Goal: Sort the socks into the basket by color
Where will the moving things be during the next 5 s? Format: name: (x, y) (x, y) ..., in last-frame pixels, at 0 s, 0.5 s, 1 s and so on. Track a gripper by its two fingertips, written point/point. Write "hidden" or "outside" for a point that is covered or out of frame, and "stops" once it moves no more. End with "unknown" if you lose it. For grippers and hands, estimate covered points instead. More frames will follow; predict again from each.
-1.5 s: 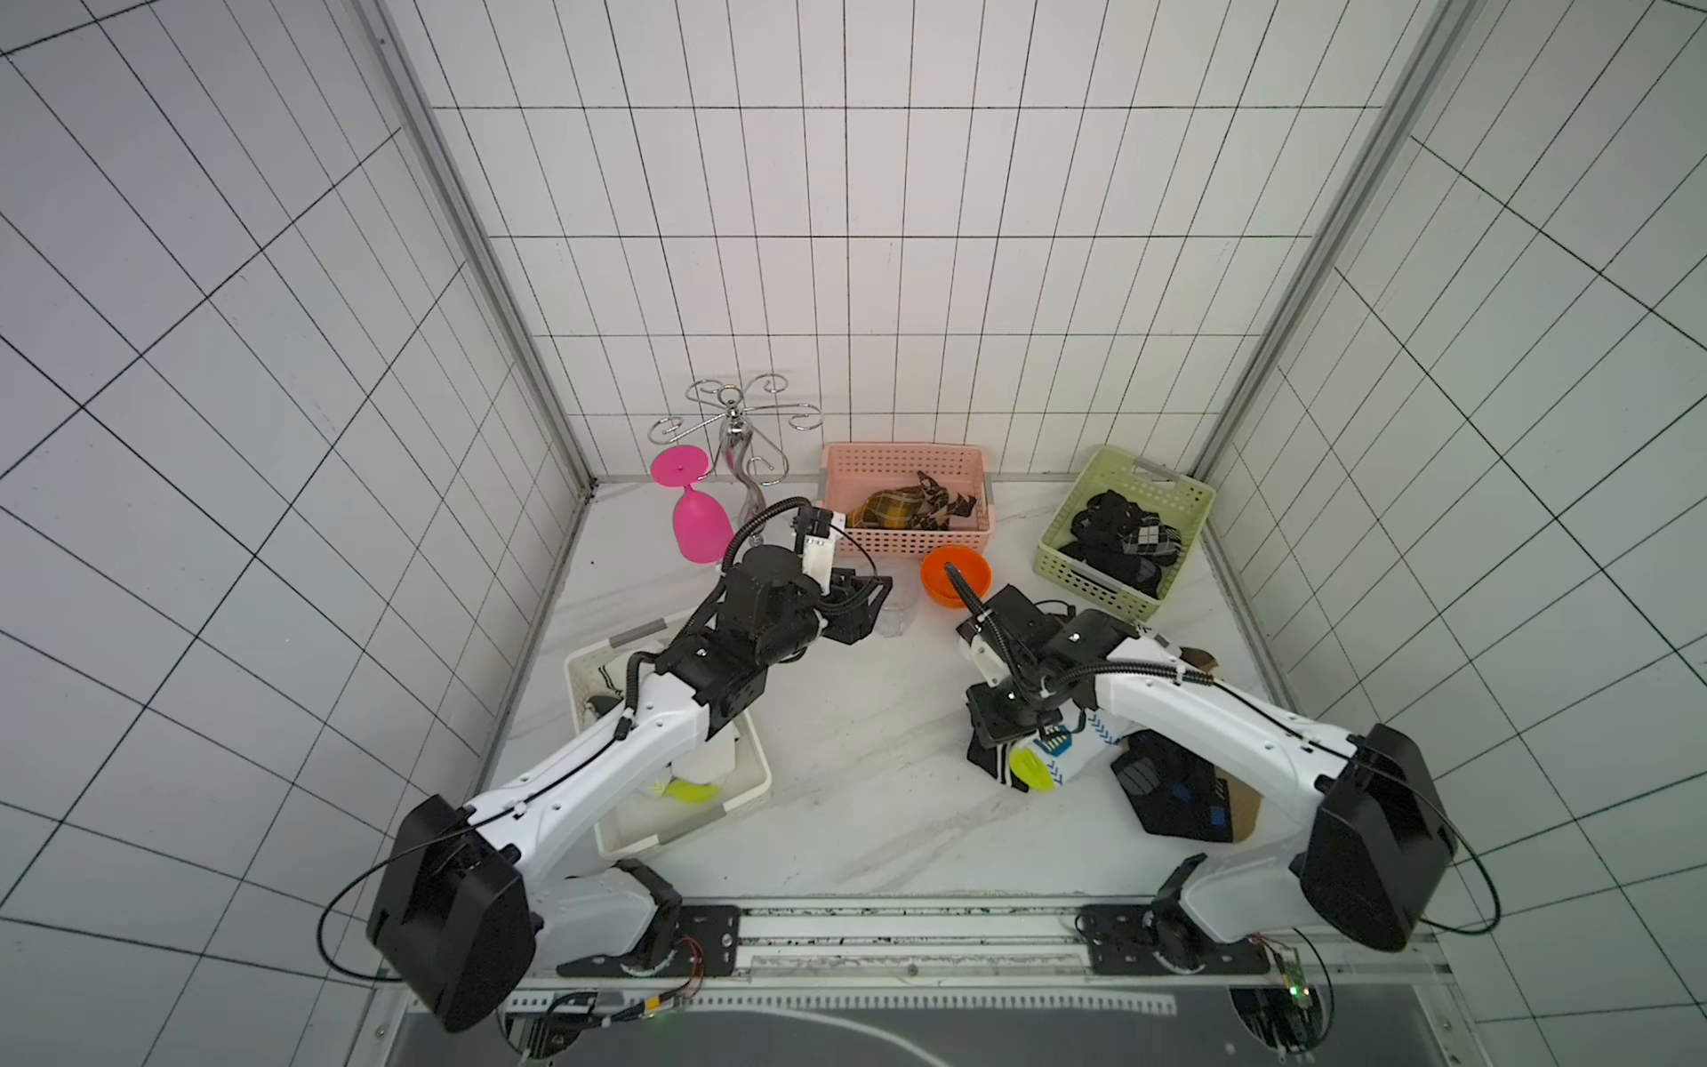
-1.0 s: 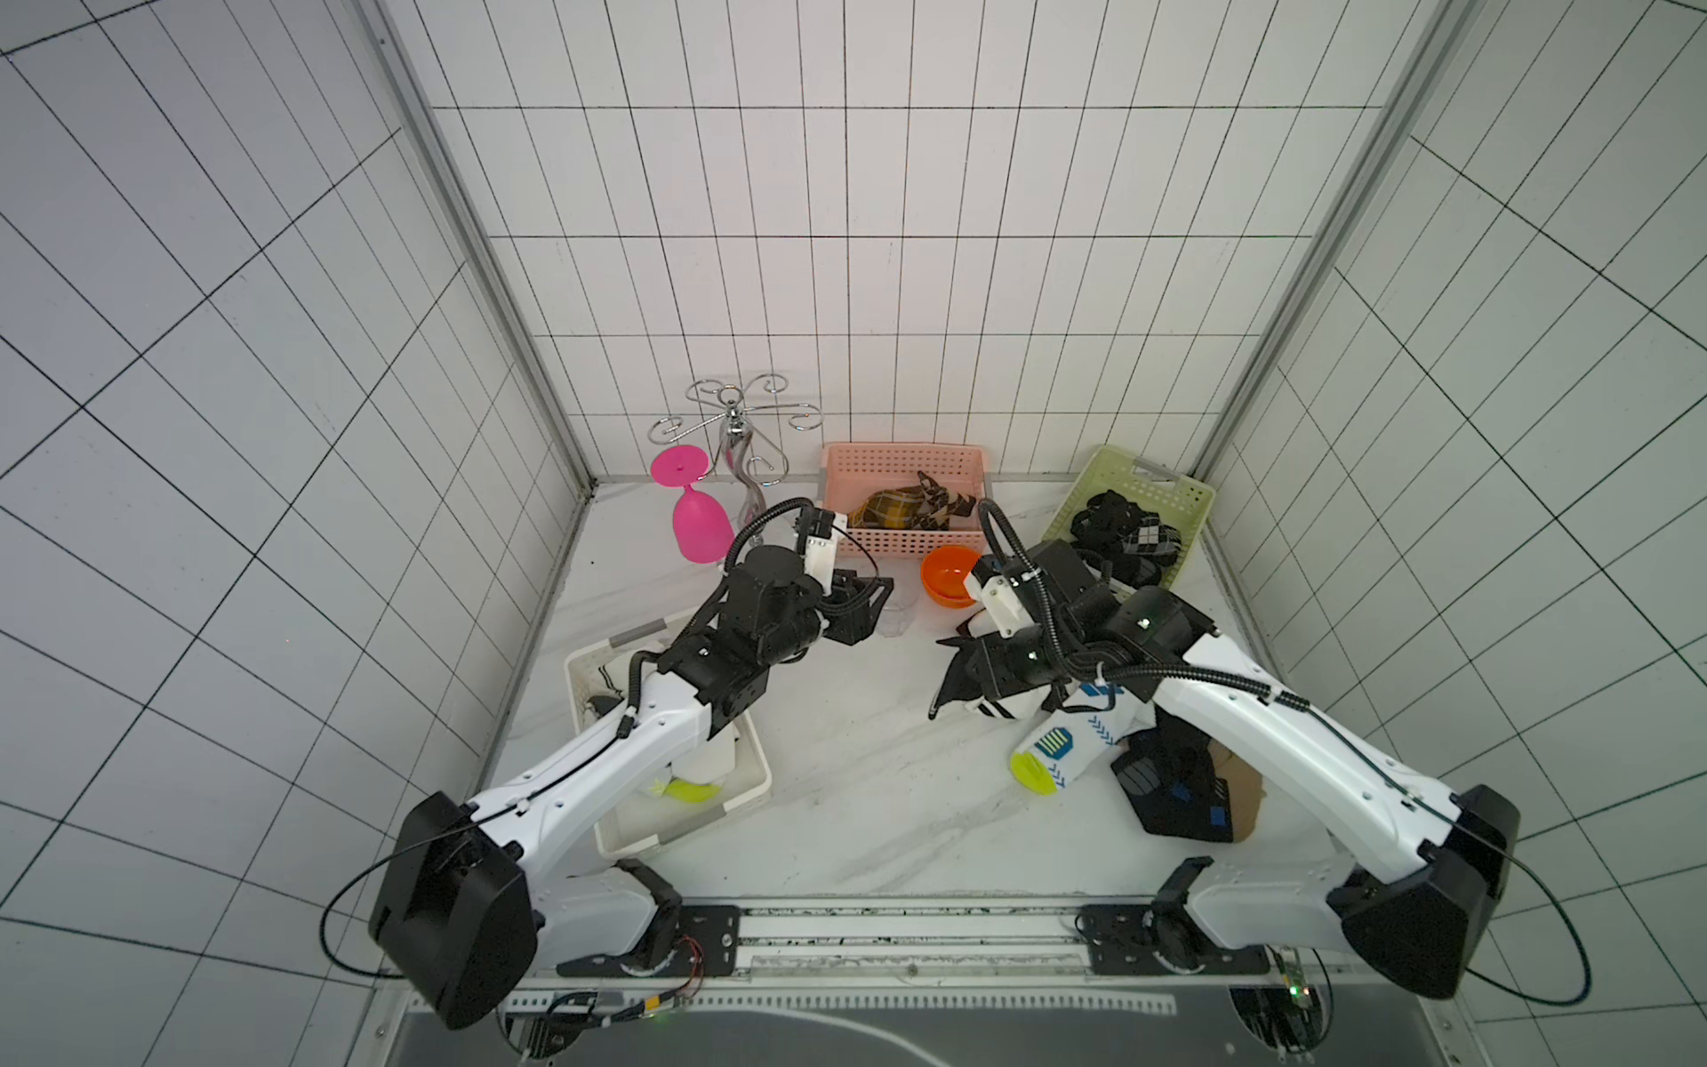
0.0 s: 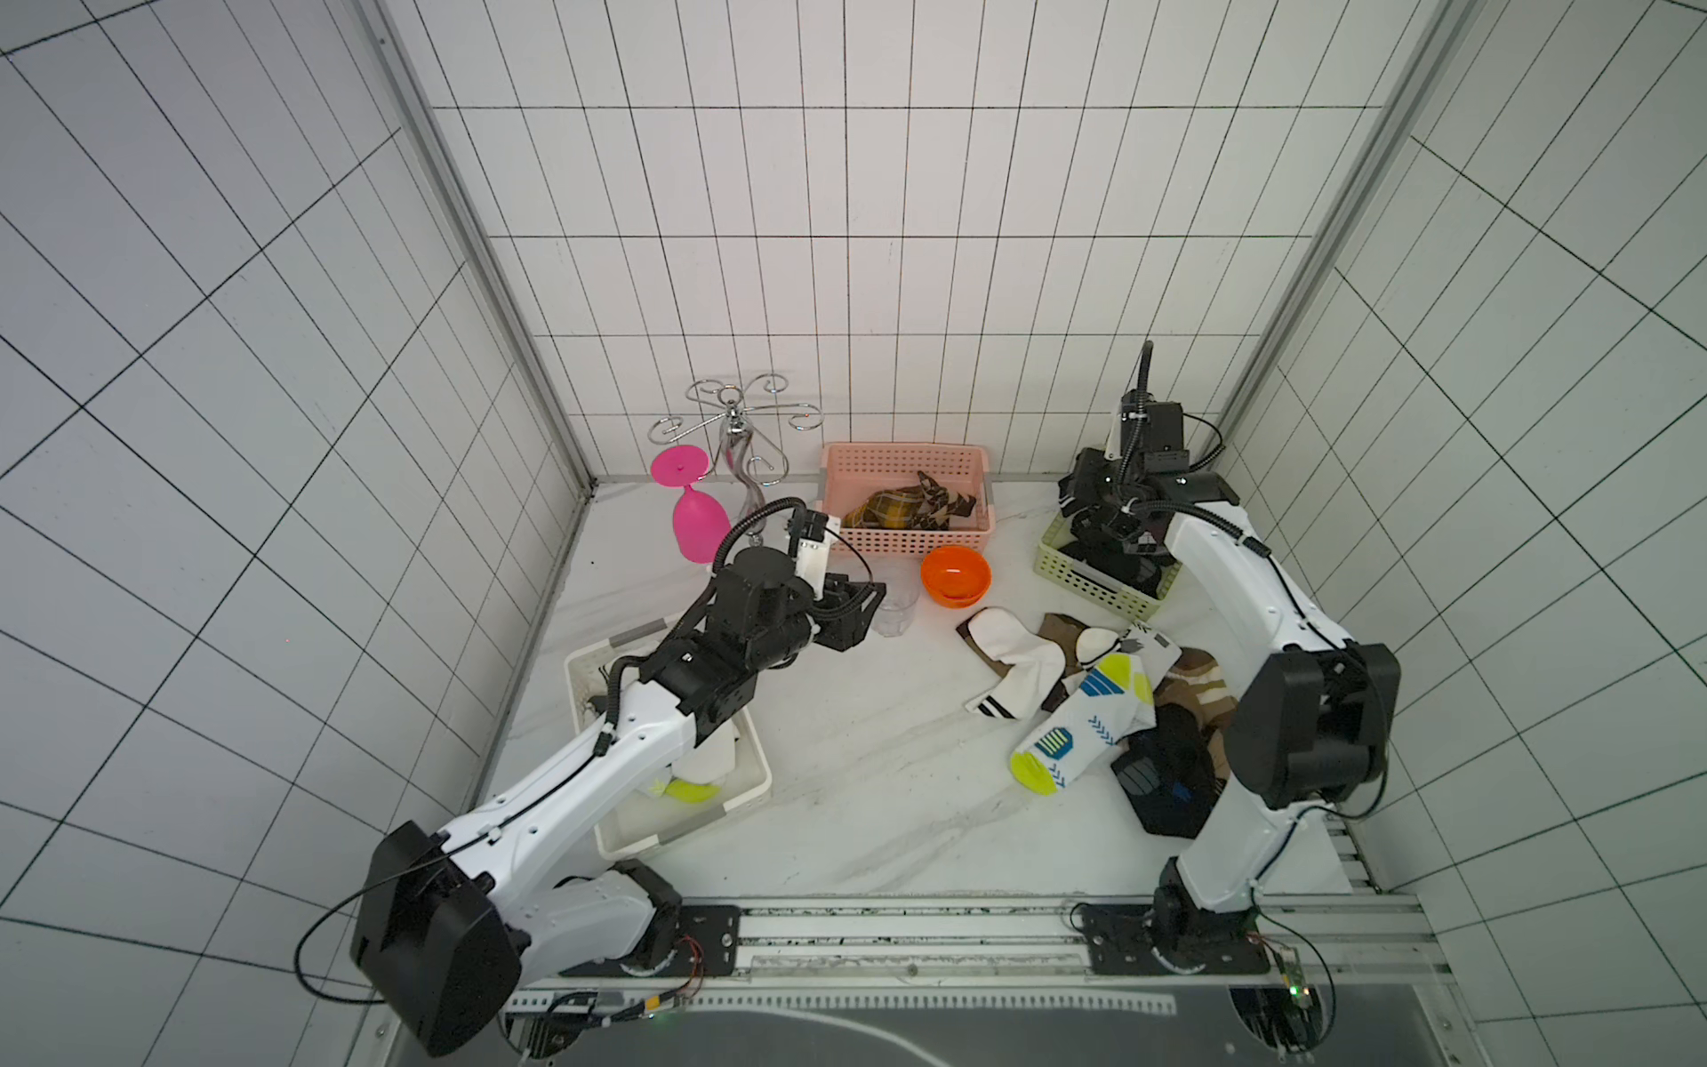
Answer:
white sock with neon yellow and blue markings: (1080, 726) (1080, 726) (1080, 726) (1080, 726) (1080, 726) (1080, 726) (1080, 726) (1081, 726) (1079, 711) (1070, 675) (928, 614)
left gripper: (870, 582)/(888, 587) (873, 587)/(893, 593) (877, 592)/(899, 600) (906, 601)/(927, 609) (994, 644)/(995, 666) (1075, 703)/(1068, 733) (1093, 726)/(1075, 758) (1085, 723)/(1073, 742) (1072, 702)/(1067, 710) (1051, 651)/(1048, 659) (908, 610)/(912, 617)
right gripper: (1077, 472)/(1080, 480) (1085, 488)/(1088, 497) (1093, 503)/(1096, 514) (1098, 467)/(1092, 502) (1106, 466)/(1095, 499) (1109, 493)/(1098, 525) (1099, 507)/(1091, 539) stops

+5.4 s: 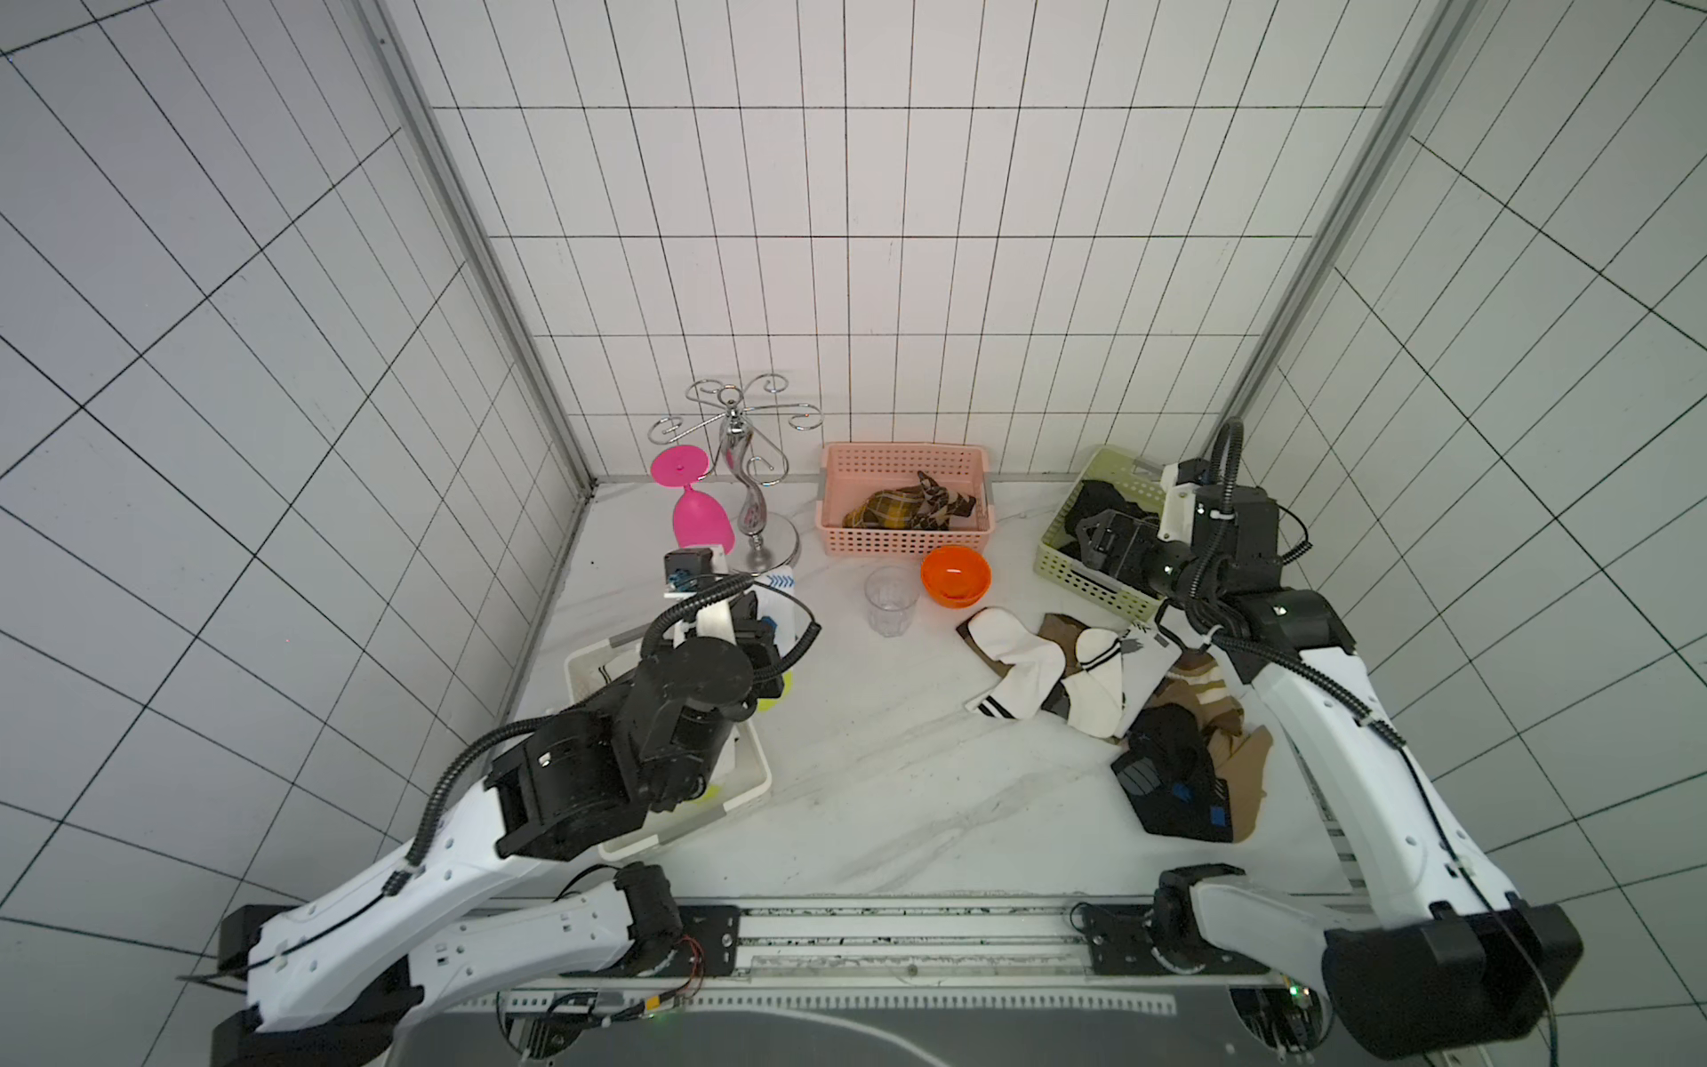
white sock with neon yellow and blue markings: (757, 635) (702, 710) (687, 738) stops
left gripper: (755, 619)/(763, 622) (686, 677)/(694, 679) (681, 692)/(689, 695) (696, 713)/(706, 711) (686, 713)/(716, 704) (679, 684)/(711, 678) (716, 650)/(744, 649) (762, 619)/(786, 622) (777, 605)/(801, 608) stops
right gripper: (1083, 523)/(1077, 552) (1074, 529)/(1069, 559) (1066, 542)/(1060, 569) (1062, 551)/(1059, 577) (1062, 552)/(1059, 579) (1055, 559)/(1057, 585) (1054, 592)/(1058, 619) (1045, 617)/(1050, 646) (1032, 613)/(1037, 640) (1026, 608)/(1034, 623) (1038, 608)/(1043, 616)

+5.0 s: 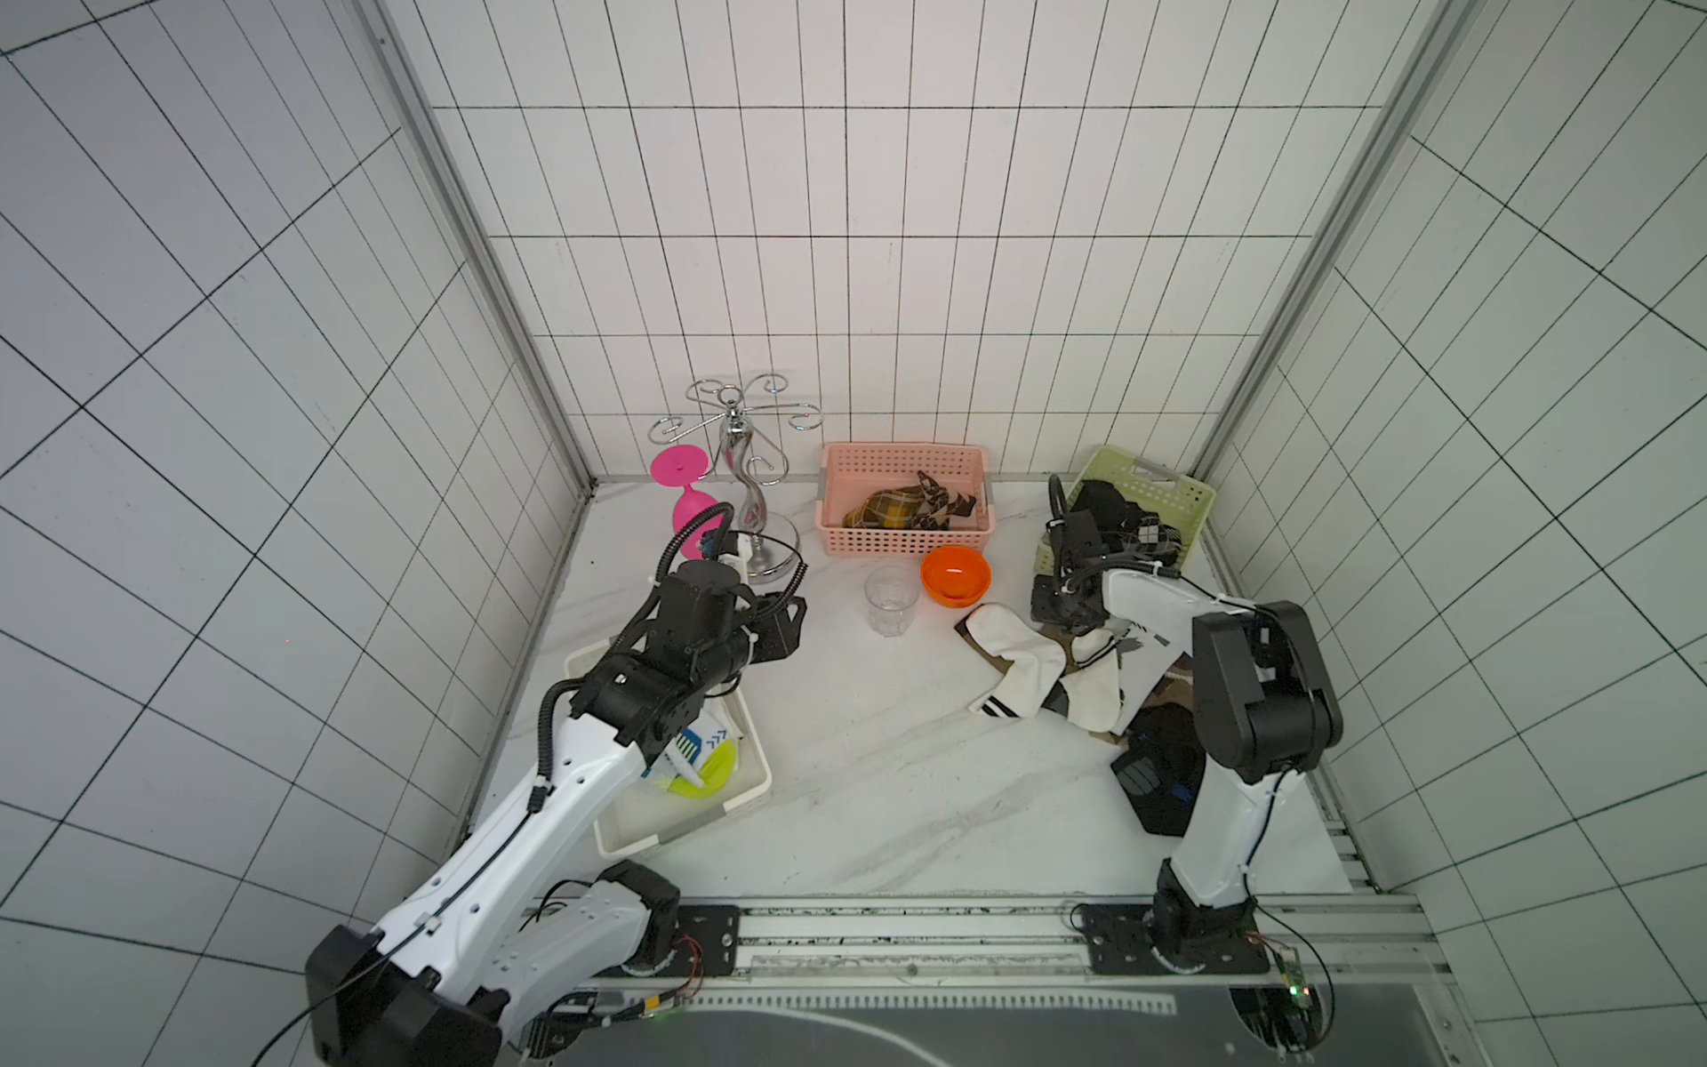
brown sock: (1032, 638) (1044, 624) (1048, 616) (1033, 586) (996, 545) (945, 478) (902, 481) (893, 498) stops
left gripper: (781, 598)/(806, 600) (789, 593)/(813, 598) (801, 595)/(825, 600) (805, 595)/(829, 600) (808, 593)/(832, 598) (804, 590)/(828, 595) (799, 585)/(823, 591) (804, 580)/(828, 585) (806, 579)/(830, 584) (817, 580)/(840, 586) (862, 598)/(883, 606)
right gripper: (1038, 608)/(1043, 616) (1048, 579)/(1053, 587) (1056, 574)/(1061, 582) (1043, 535)/(1048, 543) (1021, 482)/(1026, 490) (971, 407)/(974, 417) (920, 416)/(922, 426) (933, 460)/(936, 471) (935, 453)/(944, 485) (927, 408)/(937, 439) (950, 440)/(957, 469)

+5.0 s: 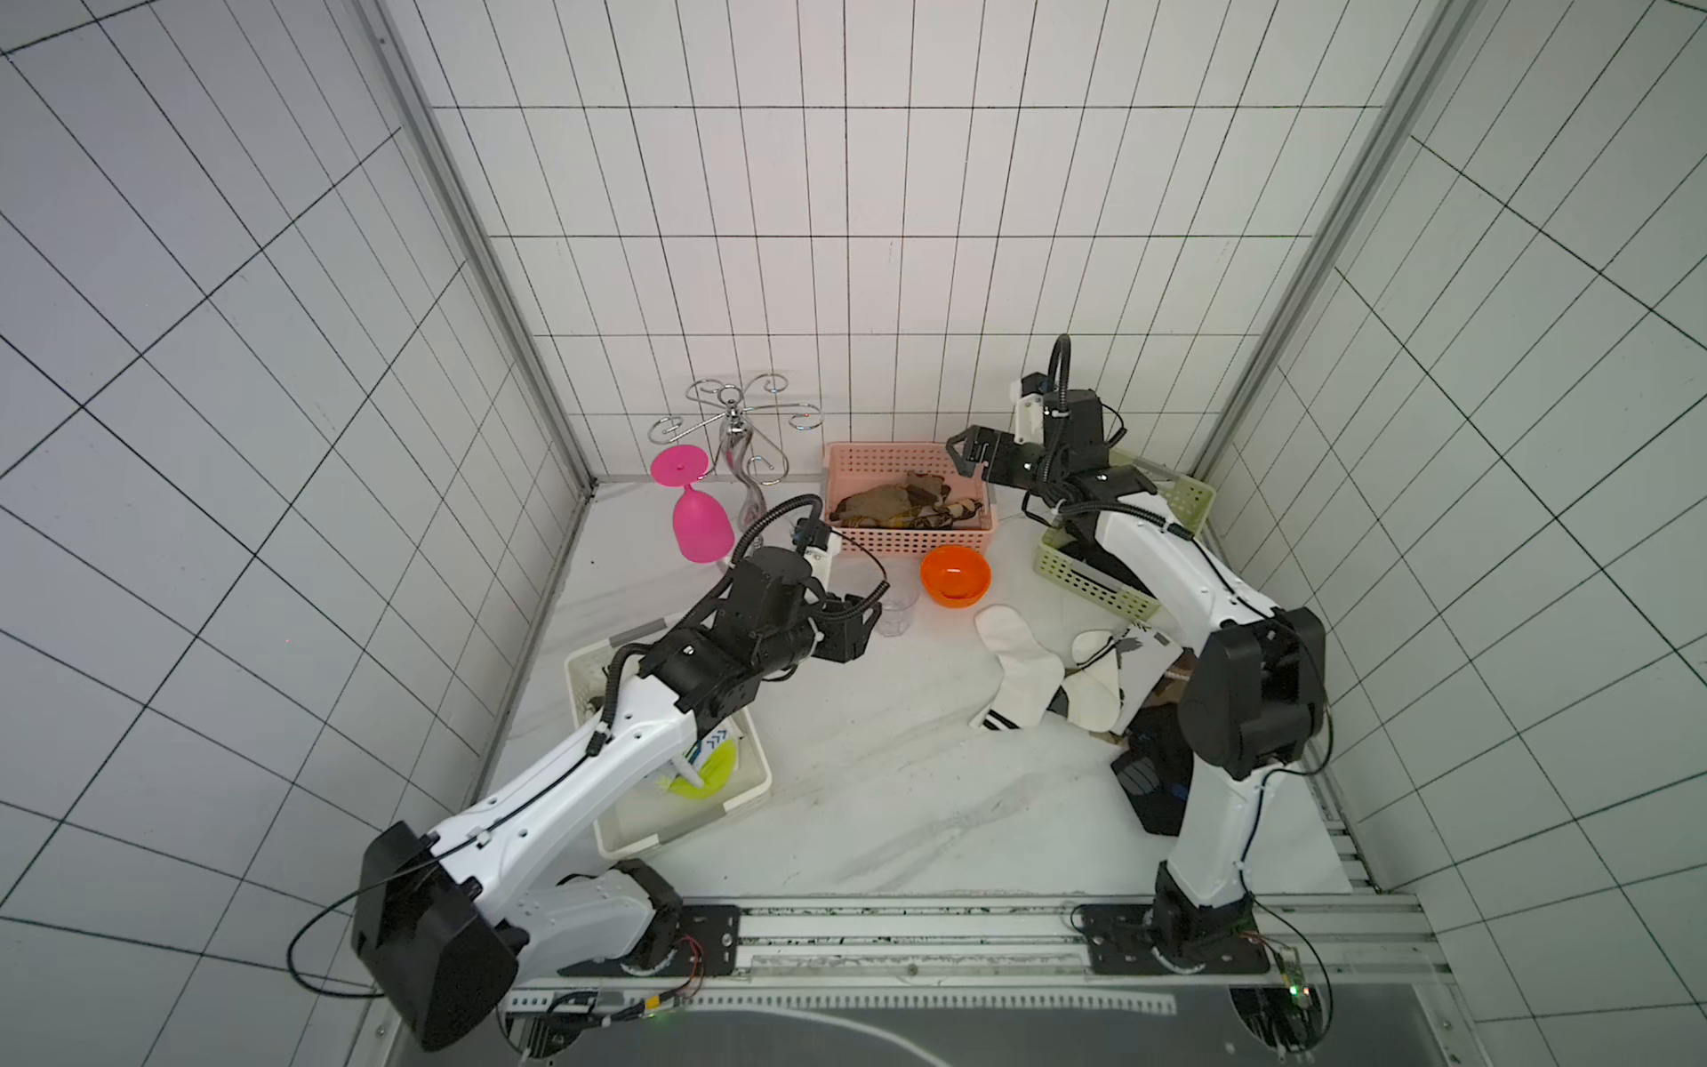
white sock with black cuff stripes: (1016, 670) (1016, 670) (1016, 670) (1016, 670) (1018, 670) (1021, 669) (1002, 654) (903, 604) hidden (664, 667) (673, 684)
left gripper: (862, 598)/(883, 606) (929, 635)/(935, 657) (997, 673)/(987, 708) (1024, 699)/(1005, 736) (1022, 715)/(1006, 738) (1018, 719)/(1010, 727) (995, 675)/(989, 683) (894, 623)/(895, 631) (743, 626)/(750, 630) (666, 654)/(674, 656) (685, 689)/(695, 687)
right gripper: (950, 440)/(957, 469) (1001, 473)/(1004, 504) (1052, 507)/(1051, 538) (1072, 522)/(1070, 554) (1072, 524)/(1070, 556) (1072, 525)/(1070, 558) (1072, 525)/(1070, 558) (1070, 533)/(1070, 563) (1061, 543)/(1065, 571) (1052, 553)/(1060, 580) (1051, 559)/(1059, 586)

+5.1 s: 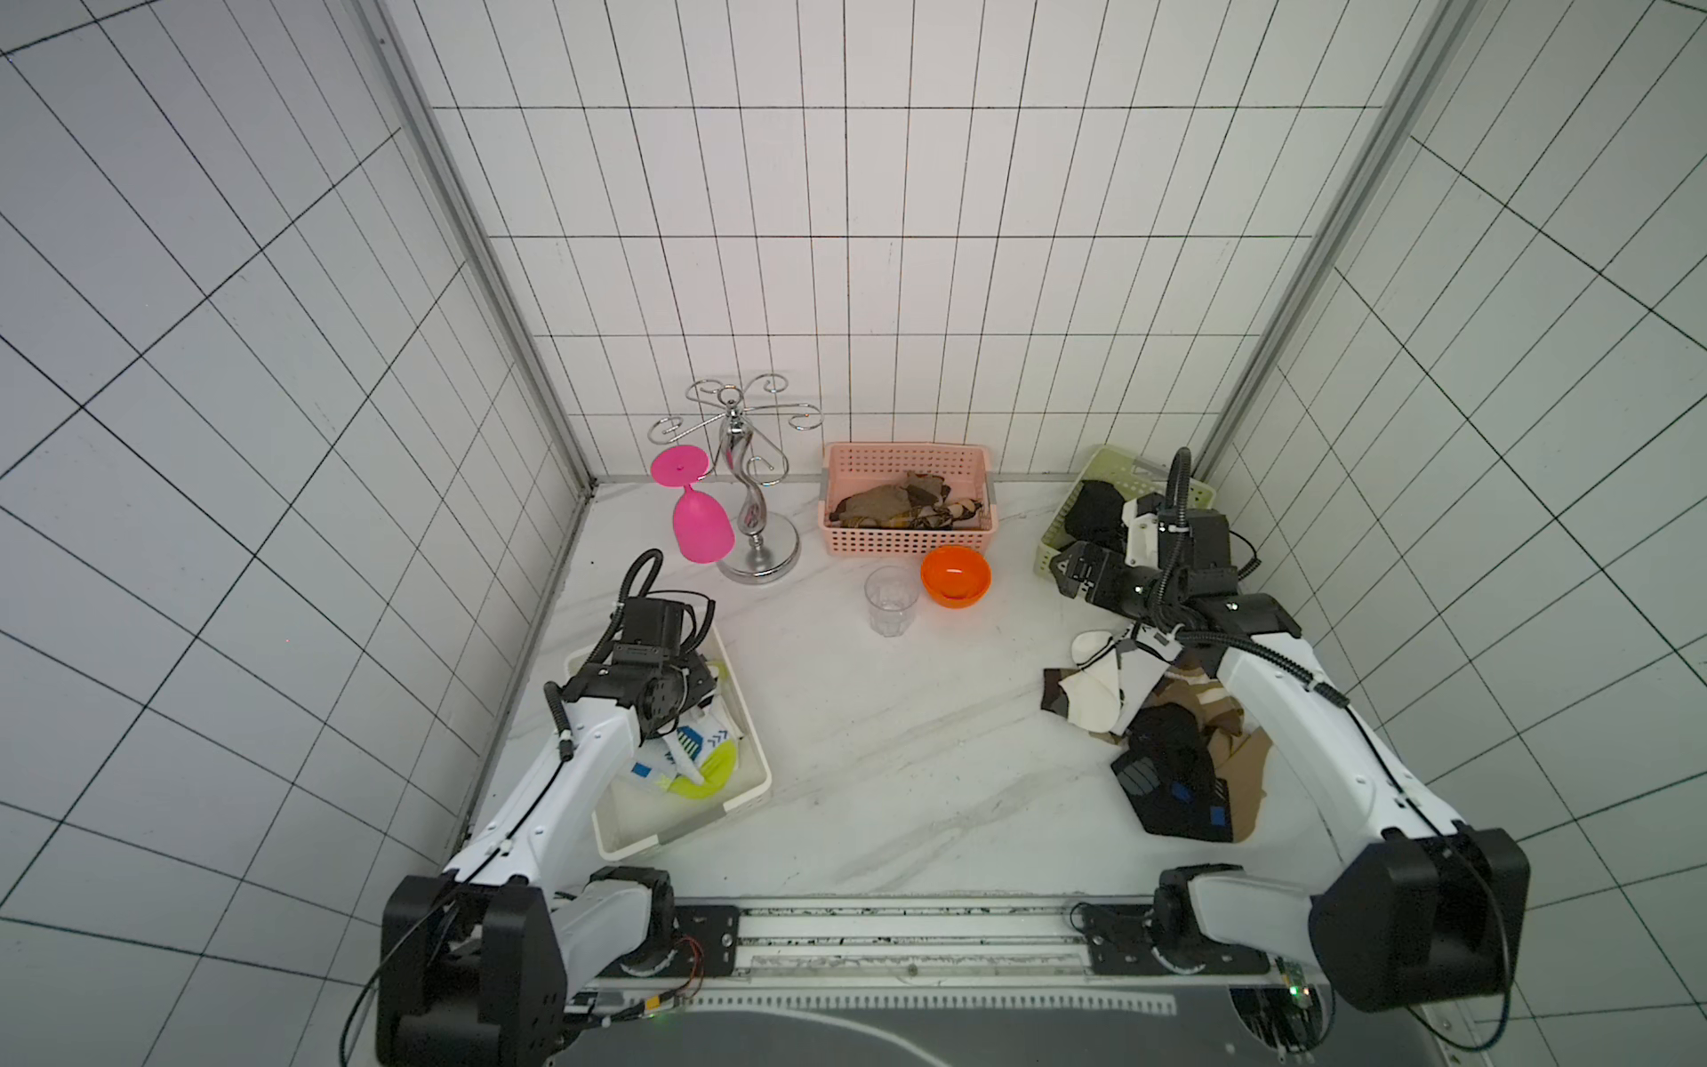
cream white sock: (1094, 683) (1094, 683) (1094, 683) (1094, 683) (1090, 688) (1085, 684) (1066, 668) (1030, 643) (987, 627) (971, 630) (968, 632)
left gripper: (691, 696)/(701, 694) (678, 691)/(715, 678) (690, 641)/(723, 635) (736, 604)/(765, 603) (763, 583)/(789, 586) (782, 578)/(807, 581) (839, 587)/(861, 594) (914, 615)/(936, 625) (974, 648)/(998, 662) (982, 632)/(995, 646) (979, 638)/(984, 646)
right gripper: (1051, 560)/(1059, 587) (1051, 563)/(1059, 590) (1059, 585)/(1070, 610) (1072, 626)/(1091, 647) (1083, 664)/(1104, 680) (1087, 664)/(1098, 674) (1067, 645)/(1074, 653) (1031, 620)/(1036, 628) (995, 606)/(998, 614) (984, 603)/(987, 611) (984, 595)/(987, 614)

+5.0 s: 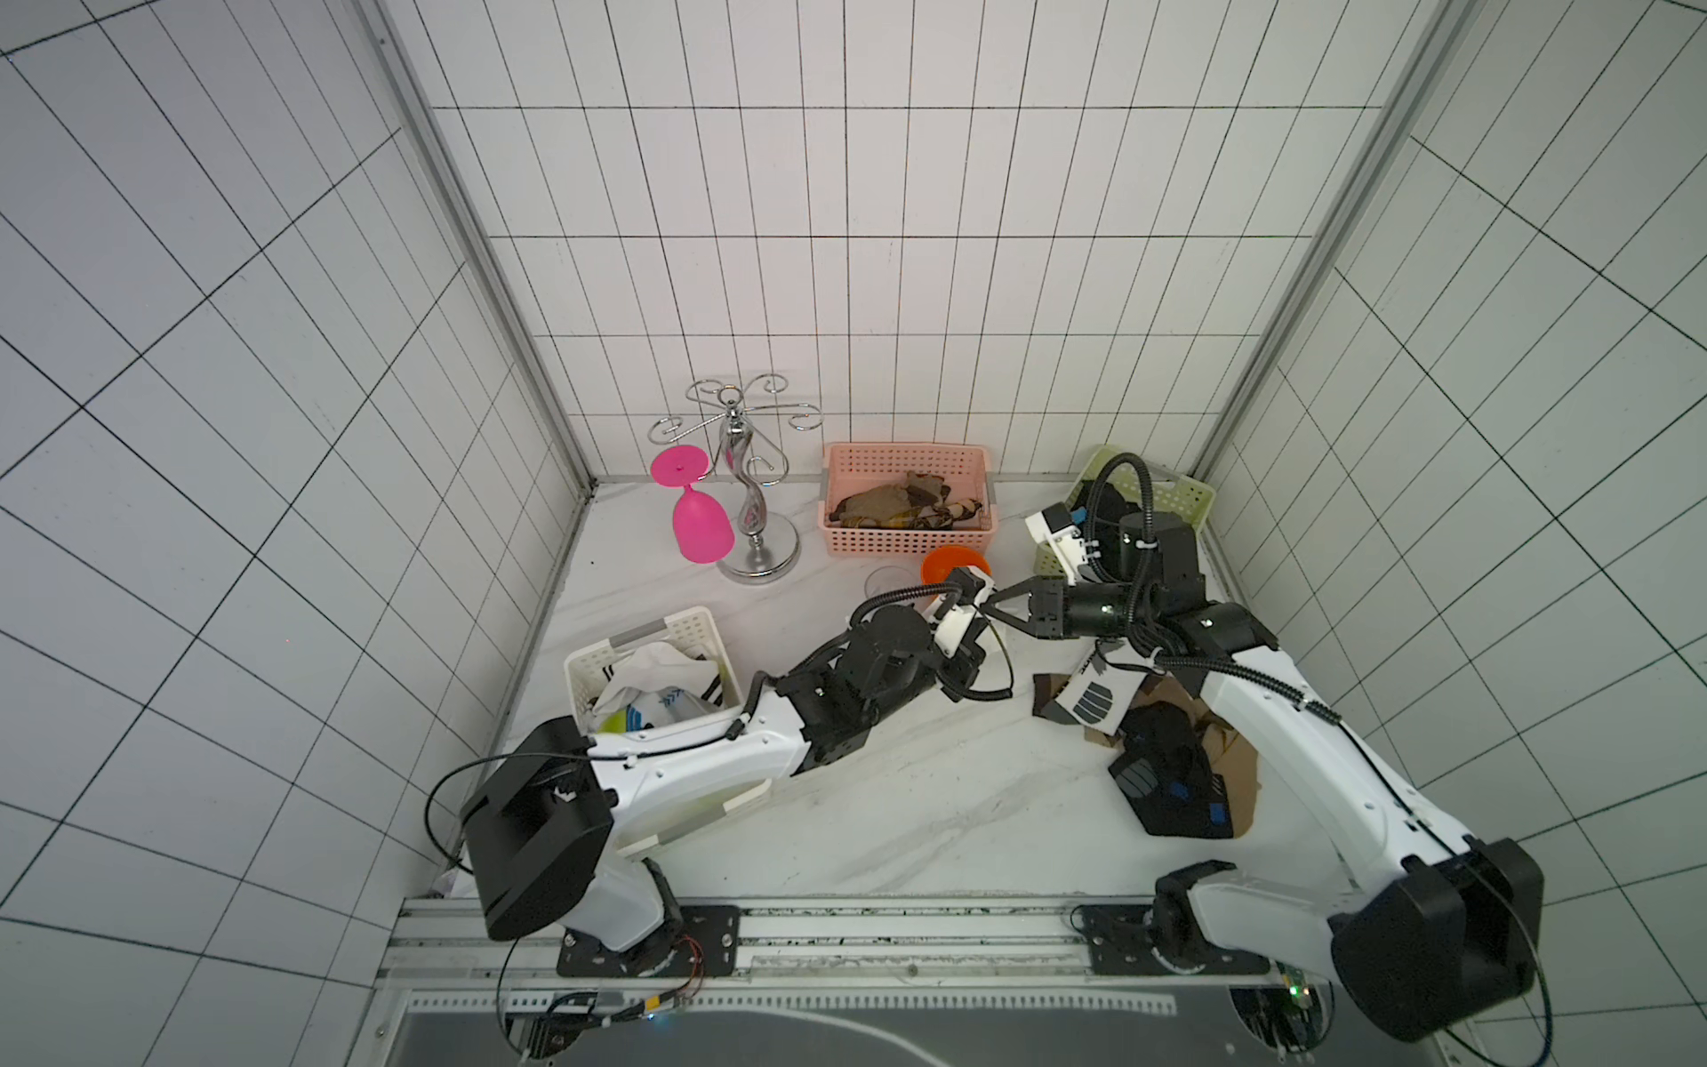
cream white sock: (968, 632) (911, 625) (843, 608) hidden (678, 699) (678, 700) (678, 702) (673, 719) stops
left gripper: (979, 638)/(984, 646) (922, 632)/(927, 640) (826, 624)/(834, 629) (719, 638)/(728, 640) (680, 678)/(689, 675) (679, 682)/(691, 676) (678, 686)/(693, 678) (684, 723)/(713, 709) (677, 707)/(709, 696) (685, 650)/(718, 646) (731, 603)/(757, 606)
right gripper: (984, 595)/(987, 614) (982, 576)/(987, 589) (990, 562)/(996, 572) (995, 571)/(1000, 579) (1000, 572)/(1003, 580) (1000, 578)/(1003, 586) (1000, 584)/(1003, 592) (1007, 582)/(1010, 592) (1023, 582)/(1030, 592) (1065, 605)/(1073, 622) (1085, 635)/(1099, 651)

